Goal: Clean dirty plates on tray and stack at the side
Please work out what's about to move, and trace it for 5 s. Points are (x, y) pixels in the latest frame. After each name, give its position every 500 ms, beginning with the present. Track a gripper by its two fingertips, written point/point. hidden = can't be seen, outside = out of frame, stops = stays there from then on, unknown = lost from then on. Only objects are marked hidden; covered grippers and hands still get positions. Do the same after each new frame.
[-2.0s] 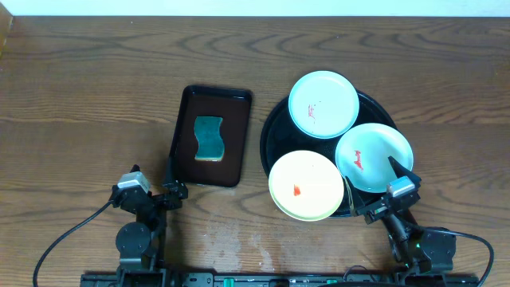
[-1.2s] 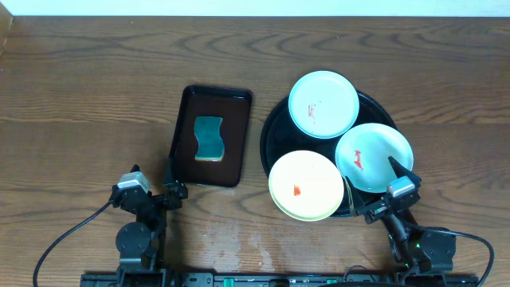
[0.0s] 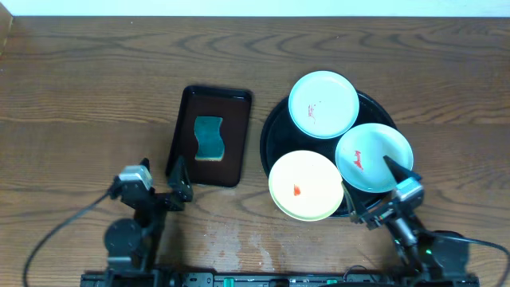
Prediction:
green sponge: (209, 139) (209, 139) (209, 139) (209, 140) (210, 144) (211, 146) (211, 148) (212, 150) (212, 158) (212, 158) (212, 151)
robot's left gripper: (147, 160)/(180, 157) (158, 139)/(191, 130) (188, 150)/(213, 143) (205, 146)/(210, 145) (194, 143)/(217, 139) (206, 131)/(208, 130) (196, 141)/(214, 137) (210, 149)/(214, 148) (201, 159)/(218, 157) (208, 161)/(215, 160) (210, 156)/(212, 155)
robot's right gripper: (345, 181)/(384, 158) (352, 155)/(389, 144) (336, 144)/(368, 142) (336, 145)/(364, 143) (335, 147)/(361, 145) (335, 148)/(361, 147) (338, 155)/(364, 155) (336, 169)/(364, 169) (332, 177)/(360, 180) (330, 175)/(359, 178) (332, 180)/(351, 181)

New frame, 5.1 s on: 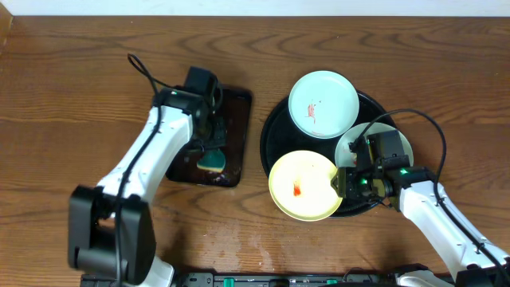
green sponge: (212, 150) (209, 145) (218, 145) (229, 143) (248, 143) (295, 158) (309, 165) (303, 167) (295, 160) (301, 163) (295, 170)
yellow plate: (306, 186) (297, 178) (300, 167) (300, 167) (299, 167) (305, 169) (309, 170) (306, 169) stops
light blue plate: (374, 158) (374, 157) (376, 155) (377, 154) (377, 153) (378, 151) (381, 149) (380, 152) (380, 155) stops
light blue plate: (324, 104) (324, 104) (325, 103) (325, 103) (324, 103) (324, 103) (324, 102) (327, 102) (332, 102) stops
robot's left gripper: (210, 147)/(212, 147) (205, 140)/(207, 140) (223, 143)/(225, 143) (224, 142)/(226, 142) (249, 135)/(251, 135) (295, 157)/(297, 158) (318, 167)/(320, 167) (300, 166)/(302, 167) (274, 154)/(276, 155) (309, 167)/(311, 167) (281, 167)/(283, 168)
robot's right gripper: (333, 182)/(349, 183) (329, 182)/(332, 182) (338, 167)/(338, 167) (330, 169)/(331, 169) (333, 168)/(333, 168) (340, 172)/(340, 172) (344, 173)/(344, 173) (340, 174)/(340, 174) stops

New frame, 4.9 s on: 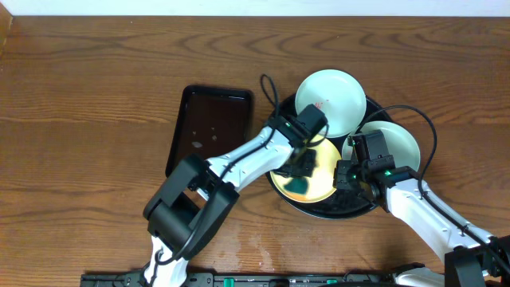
green sponge: (300, 173) (277, 160) (260, 150) (206, 141) (206, 154) stops
yellow plate: (306, 168) (296, 166) (299, 168) (299, 169) (312, 167) (329, 148) (324, 145) (318, 143) stops
light blue plate: (381, 155) (373, 163) (376, 159) (380, 155) stops
robot's left gripper: (297, 173)/(299, 173) (263, 160)/(265, 160) (257, 143)/(259, 143) (198, 137)/(200, 137) (194, 144)/(215, 141) (188, 143)/(220, 136) stops
robot's right gripper: (341, 173)/(341, 173) (333, 174)/(333, 174) (335, 175)/(335, 175) (332, 172)/(332, 172) (349, 166)/(349, 166) (363, 143)/(363, 143) (339, 144)/(339, 144) (336, 139)/(336, 139) stops

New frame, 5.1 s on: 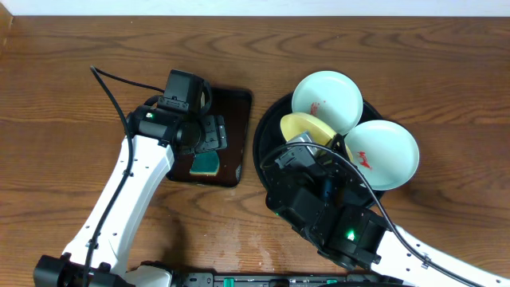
yellow plate: (315, 141) (319, 139) (320, 136) (416, 115) (461, 136) (448, 144) stops
light blue plate: (380, 155) (380, 155) (380, 155) (380, 155) (380, 155) (380, 155) (380, 155) (380, 155) (365, 159) (333, 169) (320, 175)
robot's right gripper: (339, 137)/(339, 137) (346, 133)/(346, 133) (363, 131)/(363, 131) (464, 137)/(464, 137) (484, 169)/(484, 169) (450, 134)/(462, 148) (408, 150)/(428, 158) (415, 162)/(417, 163) (411, 166)/(411, 166) (361, 180)/(361, 180) (346, 160)/(361, 161)

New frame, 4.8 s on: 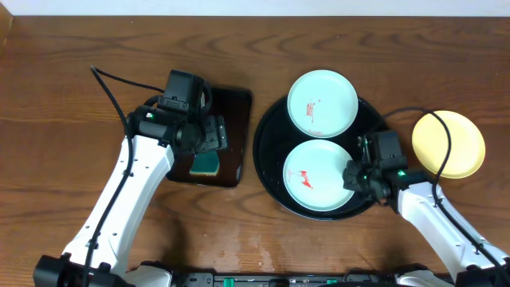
green sponge: (206, 154) (206, 153) (207, 153) (209, 153) (211, 154) (214, 149) (245, 151) (298, 164) (313, 176) (302, 169) (310, 170)
light blue plate: (320, 175) (320, 175) (320, 175) (320, 175) (320, 175) (320, 175) (317, 175) (316, 175) (314, 175) (308, 173) (306, 172)
robot's left gripper: (189, 143)/(221, 137) (188, 145)/(216, 139) (205, 153)/(207, 153) (200, 148)/(219, 145) (211, 152)/(212, 152) (208, 151)/(210, 150) (245, 148)/(247, 148) (308, 165)/(310, 165) (300, 173)/(301, 172) (272, 161)/(274, 161) (319, 169)/(320, 169)
robot's right gripper: (345, 173)/(359, 175) (346, 163)/(360, 162) (346, 167)/(359, 167) (346, 169)/(359, 168) (346, 170)/(360, 170) (355, 168)/(366, 168) (350, 172)/(350, 172) (349, 172)/(349, 172) (347, 174)/(347, 174) (340, 175)/(340, 175) (342, 174)/(342, 174)

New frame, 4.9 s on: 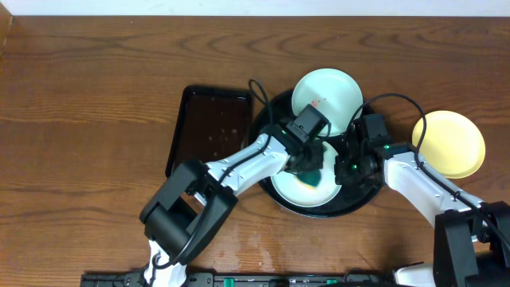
green sponge: (310, 167) (312, 183) (306, 171) (300, 160) (314, 176) (301, 171) (287, 159) (259, 143) (220, 140) (212, 151) (212, 152)
light blue plate: (306, 171) (308, 173) (306, 171) (304, 168) (310, 171) (307, 170) (304, 169) (304, 172) (305, 175) (305, 175) (322, 152)
robot's left gripper: (312, 164)/(313, 164) (308, 182)/(310, 182) (268, 159)/(270, 159) (291, 157)/(293, 157) (326, 179)/(329, 179) (283, 170)/(284, 170) (267, 156)/(269, 157) (253, 131)/(255, 131) (211, 131)/(214, 131) (199, 137)/(225, 134) (189, 133)/(223, 130)
robot's right gripper: (342, 175)/(342, 175) (343, 174)/(343, 174) (338, 176)/(338, 176) (340, 174)/(340, 174) (345, 173)/(345, 173) (345, 174)/(345, 174) (338, 175)/(338, 175) (341, 175)/(341, 175) (341, 175)/(341, 175) (340, 174)/(340, 174) (365, 146)/(365, 146)

